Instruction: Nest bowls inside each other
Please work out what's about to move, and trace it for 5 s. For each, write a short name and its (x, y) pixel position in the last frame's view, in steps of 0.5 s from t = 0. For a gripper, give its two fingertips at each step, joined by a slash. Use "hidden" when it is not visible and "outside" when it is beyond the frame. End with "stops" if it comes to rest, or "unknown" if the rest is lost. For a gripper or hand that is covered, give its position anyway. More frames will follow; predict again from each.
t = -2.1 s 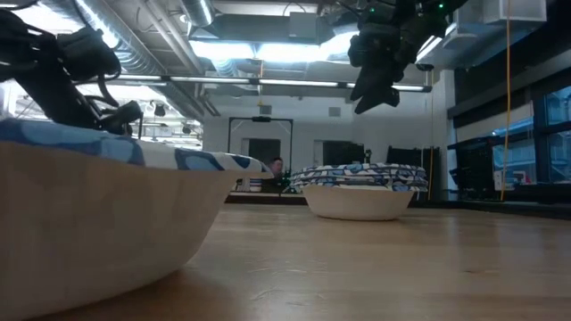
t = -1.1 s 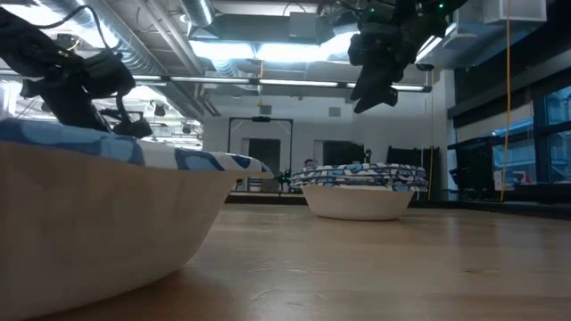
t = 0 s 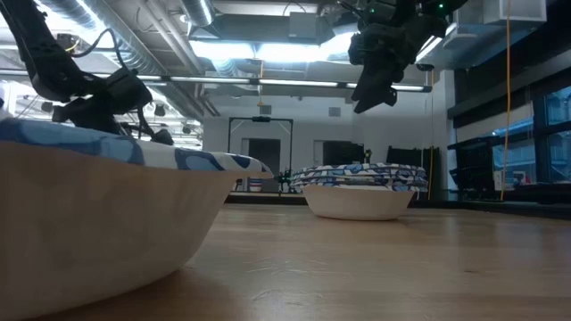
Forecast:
blue-patterned paper bowl: hidden hidden (249, 112) (302, 74) (347, 93) (362, 137) (354, 176) (351, 181) stops
robot's left gripper: (151, 190)/(157, 186) (174, 179)/(174, 179) (223, 126)/(223, 126) (272, 82)/(272, 82) (314, 114)/(314, 114) (317, 162)/(317, 162) (309, 176)/(310, 174) (309, 173)/(321, 163) (298, 167)/(310, 159) (264, 122)/(276, 115) (213, 106)/(220, 98)
robot's right gripper: (354, 100)/(356, 112) (353, 62)/(352, 76) (389, 41)/(385, 60) (401, 52)/(397, 73) (422, 54)/(417, 74) (436, 55)/(431, 75) (437, 55)/(431, 75) (437, 55)/(431, 75) (440, 60)/(434, 80) stops

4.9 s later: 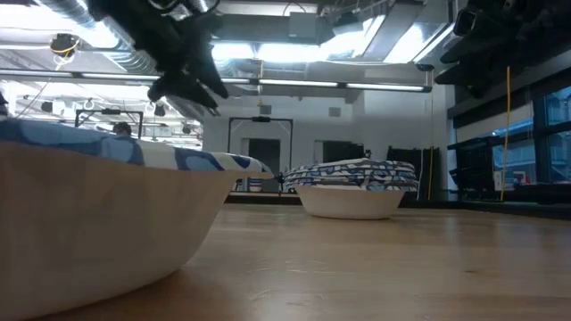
robot's left gripper: (217, 106)/(226, 97) (209, 96)/(212, 83) (181, 127)/(180, 123) (170, 156)/(165, 157) (168, 157)/(164, 159) (169, 156)/(164, 159) (168, 153)/(159, 161) (178, 153)/(163, 159) (167, 186)/(147, 192) (158, 195)/(150, 198) (180, 180)/(180, 180)
robot's right gripper: (441, 63)/(435, 82) (439, 60)/(433, 78) (439, 60)/(433, 78) (439, 59)/(433, 79) (436, 60)/(432, 80) (432, 53)/(428, 73) stops

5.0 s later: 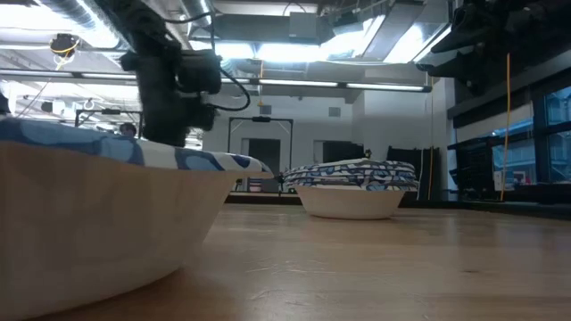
blue-patterned paper bowl: hidden (273, 65) (328, 112) (352, 157) (359, 162) (356, 172) stops
blue-patterned paper bowl: (100, 214) (100, 214) (100, 214) (100, 214) (100, 214) (100, 214) (100, 214) (100, 214) (100, 214) (121, 198) (224, 121)
robot's left gripper: (175, 184)/(175, 184) (260, 104)/(260, 104) (304, 136)/(304, 136) (319, 172)/(319, 172) (317, 175)/(328, 165) (284, 157)/(296, 150) (249, 115)/(252, 101) (199, 144)/(192, 129) (158, 153)/(143, 126) (145, 208)/(129, 191) (161, 189)/(161, 188)
robot's right gripper: (431, 53)/(428, 74) (433, 55)/(430, 76) (434, 55)/(430, 76) (440, 64)/(436, 84) stops

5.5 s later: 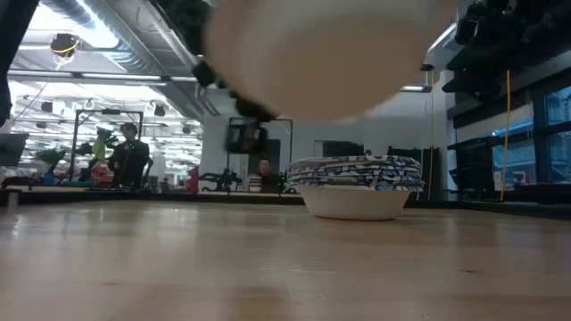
blue-patterned paper bowl: (327, 43) (359, 123) (355, 146) (353, 163) (356, 169) stops
robot's left gripper: (291, 112)/(292, 112) (315, 139)/(315, 139) (306, 154)/(307, 153) (302, 154)/(311, 141) (280, 171)/(291, 161) (248, 113)/(252, 101) (211, 56)/(204, 34) (101, 95)/(81, 73) (69, 155)/(39, 137) (34, 180)/outside (28, 184)/outside
robot's right gripper: (448, 70)/(443, 90) (449, 71)/(443, 90) (449, 71)/(442, 90) (449, 71)/(442, 90) (452, 75)/(446, 94) (455, 77)/(448, 96) (449, 73)/(444, 92) (431, 77)/(432, 96) (418, 78)/(420, 98) (413, 72)/(413, 94) (412, 68)/(411, 90)

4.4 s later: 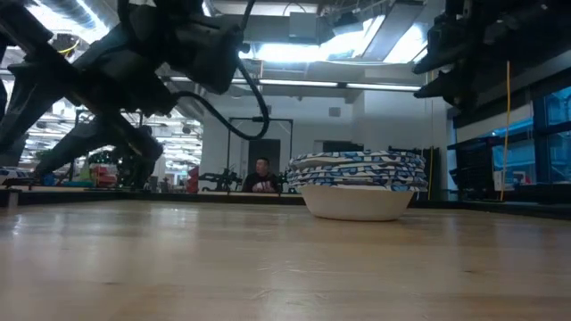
blue-patterned paper bowl: (5, 177) (6, 179) (6, 182) (160, 110) (314, 37) (354, 74) (369, 113) (367, 148) (359, 161) (359, 165) (359, 167)
robot's left gripper: (33, 175)/outside (29, 182)/outside (19, 180)/(10, 176) (37, 143)/(36, 143) (280, 45)/(280, 45) (328, 90)/(328, 90) (320, 113)/(320, 113) (320, 116)/(320, 116) (308, 141)/(308, 141) (301, 151)/(306, 142) (300, 152)/(309, 140)
robot's right gripper: (415, 75)/(415, 96) (412, 68)/(411, 90) (412, 68)/(411, 90) (412, 68)/(411, 90) (413, 69)/(411, 90) (420, 65)/(416, 88) (426, 73)/(420, 94) (452, 112)/(448, 128) (456, 115)/(452, 131) (457, 116)/(453, 132) (460, 118)/(455, 133)

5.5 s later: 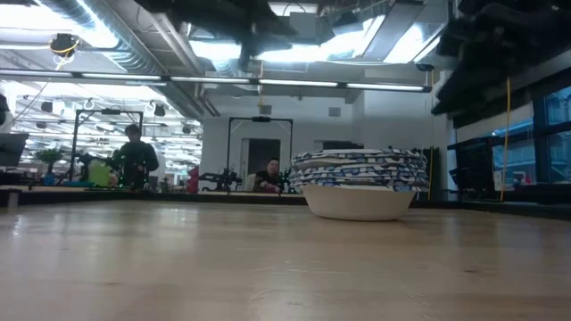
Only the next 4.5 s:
robot's left gripper: (292, 49)/(296, 37) (252, 48)/(256, 37) (203, 63)/(207, 54) (187, 92)/(191, 85) (178, 118)/(183, 112) (167, 130)/(173, 124) (158, 145)/(164, 139) stops
robot's right gripper: (441, 102)/(435, 116) (430, 62)/(428, 75) (430, 61)/(428, 73) (429, 82)/(428, 92) (432, 104)/(431, 113) stops

